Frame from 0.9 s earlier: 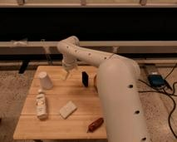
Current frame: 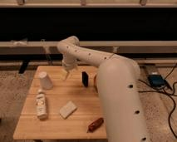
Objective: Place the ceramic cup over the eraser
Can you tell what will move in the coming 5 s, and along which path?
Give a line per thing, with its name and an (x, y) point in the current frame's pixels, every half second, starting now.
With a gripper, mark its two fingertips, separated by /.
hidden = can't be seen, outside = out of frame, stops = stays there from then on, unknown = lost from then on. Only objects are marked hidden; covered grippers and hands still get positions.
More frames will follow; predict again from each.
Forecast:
robot's right gripper: (75, 72)/(64, 83) (75, 72)/(64, 83) (73, 72)/(62, 82) (61, 71)/(52, 82) (55, 71)/(47, 83) (53, 72)/(43, 84) (50, 72)/(41, 85) (48, 73)/(39, 86) (48, 73)/(39, 86) (47, 73)/(39, 87) (46, 75)/(42, 83)

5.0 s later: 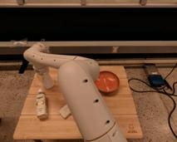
white ceramic cup: (46, 80) (48, 78) (51, 73) (55, 66) (60, 63) (67, 62) (75, 63) (81, 64) (84, 68) (84, 73) (85, 79)
robot's right gripper: (46, 75)/(42, 83) (45, 77)/(45, 78) (48, 70)/(47, 71) (53, 63)/(53, 64) (58, 61)/(57, 62) (65, 61)/(64, 61) (73, 60)/(72, 61) (79, 61)/(79, 62) (82, 64)/(82, 65) (82, 69)/(82, 70) (86, 72)/(80, 78)

